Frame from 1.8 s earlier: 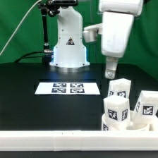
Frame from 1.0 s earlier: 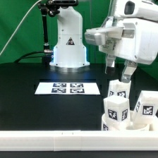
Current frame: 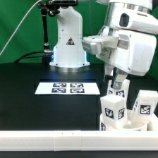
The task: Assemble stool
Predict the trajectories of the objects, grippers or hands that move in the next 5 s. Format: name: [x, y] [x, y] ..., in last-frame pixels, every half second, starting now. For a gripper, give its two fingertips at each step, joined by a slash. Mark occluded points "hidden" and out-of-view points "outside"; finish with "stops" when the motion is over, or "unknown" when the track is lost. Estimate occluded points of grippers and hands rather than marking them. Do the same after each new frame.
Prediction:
white round stool seat: [124, 123] [120, 123] [108, 122] [98, 122] [94, 121] [92, 119] [93, 118] [97, 118] [101, 118] [102, 118] [102, 118]
white tagged stool leg: [118, 94] [116, 94] [113, 95] [110, 95] [110, 96] [109, 96] [109, 97] [112, 98] [113, 98] [112, 99] [112, 99]
white tagged stool leg: [114, 112] [108, 111] [91, 107] [80, 102] [78, 99] [82, 95] [88, 94] [98, 94] [103, 94] [105, 94] [105, 94]
white tagged stool leg: [144, 107] [140, 108] [126, 109] [111, 109] [97, 109] [86, 105] [81, 103] [83, 101] [85, 101] stops
gripper: [115, 88]/[109, 84] [111, 88]/[109, 84] [105, 86]/[112, 84] [103, 85]/[114, 85] [103, 85]/[118, 86] [104, 84]/[119, 87] [108, 86]/[121, 89] [111, 86]/[120, 90] [119, 87]/[123, 91] [118, 80]/[130, 88] [114, 82]/[134, 87]

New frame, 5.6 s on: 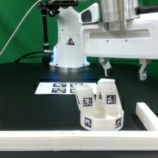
white round stool seat: [102, 118] [102, 118] [102, 118] [102, 118] [102, 118] [102, 118] [102, 118] [102, 119] [100, 118] [98, 118] [99, 119]
white tagged stool leg: [112, 99] [112, 99] [112, 99] [112, 99] [112, 99] [112, 99] [112, 99] [111, 99] [108, 99] [105, 100] [106, 101]
white tagged stool leg: [86, 100] [86, 100] [86, 100] [86, 100] [86, 100] [86, 100] [86, 100] [85, 100] [83, 100] [81, 99] [81, 100]
gripper: [113, 77]/[139, 79] [108, 79]/[139, 78] [105, 81]/[135, 78] [100, 84]/[125, 79] [98, 85]/[116, 79] [104, 86]/[107, 80] [107, 89]/[107, 82] [115, 94]/[114, 87] [113, 93]/[113, 88] [107, 92]/[112, 89] [104, 93]/[115, 91]

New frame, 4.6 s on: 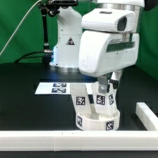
white round stool seat: [98, 118] [99, 119] [99, 119] [104, 120] [106, 120] [107, 121] [110, 121] [112, 121] stops
white tagged stool leg: [104, 100] [107, 101] [109, 101] [112, 102] [114, 103] [117, 103] [122, 104] [128, 105] stops
white tagged stool leg: [107, 95] [108, 95] [109, 96] [113, 96] [115, 96] [116, 96] [117, 97] stops
white tagged stool leg: [80, 99] [81, 100] [82, 101] [86, 101] [88, 102] [89, 102] [92, 102] [95, 103] stops
gripper: [106, 92]/[112, 89] [105, 93]/[117, 92] [103, 93]/[119, 92] [103, 93]/[119, 94] [106, 92]/[121, 94] [109, 92]/[120, 95] [116, 92]/[120, 96] [120, 92]/[120, 96] [129, 82]/[139, 91] [124, 83]/[147, 89] [121, 86]/[153, 87]

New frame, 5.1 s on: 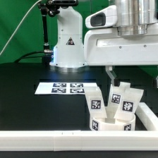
white round stool seat: [113, 121] [113, 121] [113, 121] [113, 121] [113, 121] [112, 121] [112, 121] [112, 122] [117, 122] [123, 123] [126, 124]
white tagged stool leg: [129, 105] [129, 105] [129, 105] [129, 105] [129, 105] [129, 105] [128, 106] [128, 107] [132, 107] [136, 107] [139, 106]
white tagged stool leg: [118, 97] [118, 97] [118, 97] [118, 97] [118, 97] [118, 97] [118, 97] [118, 97] [120, 97] [122, 98] [119, 98]
white tagged stool leg: [95, 103] [95, 103] [95, 103] [95, 103] [95, 103] [95, 103] [95, 103] [95, 103] [100, 104] [108, 107] [116, 110]
gripper: [120, 86]/[153, 87] [120, 88]/[153, 86] [120, 90]/[147, 86] [122, 92]/[140, 86] [124, 95]/[132, 88] [122, 98]/[126, 94] [121, 98]/[126, 94] [118, 97]/[131, 96] [123, 96]/[140, 97] [130, 95]/[147, 97] [137, 95]/[151, 98]

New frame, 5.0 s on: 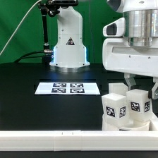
gripper: [137, 95]/[151, 98] [140, 94]/[150, 98] [141, 94]/[148, 98] [138, 85]/[157, 91] [134, 83]/outside [131, 84]/outside [129, 87]/outside [136, 89]/[156, 85] [136, 90]/[148, 85] [143, 94]/[141, 87] [145, 97]/[133, 89]

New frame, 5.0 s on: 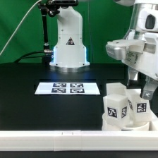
white round stool seat: [126, 124] [126, 124] [125, 124] [123, 123] [120, 119] [119, 118] [120, 117] [122, 117] [122, 118] stops
white tagged stool leg: [139, 106] [139, 106] [138, 106] [135, 105] [134, 103] [133, 103] [132, 102] [133, 102] [135, 103] [137, 104] [140, 105]
white tagged stool leg: [117, 98] [117, 98] [118, 98] [118, 98] [121, 95] [124, 94] [128, 94] [131, 94] [130, 95] [129, 95] [127, 95]
white tagged stool leg: [117, 111] [117, 111] [116, 110] [113, 109] [106, 103] [104, 101] [104, 98] [105, 97] [105, 98] [106, 99] [107, 100]
gripper: [145, 97]/[133, 89] [148, 102]/[135, 92] [145, 100]/[139, 95] [140, 99]/[140, 95] [133, 97]/[141, 94] [132, 96]/[143, 95] [127, 95]/[143, 96] [128, 93]/[144, 97] [128, 94]/[141, 99] [132, 94]/[142, 99] [138, 96]/[140, 100]

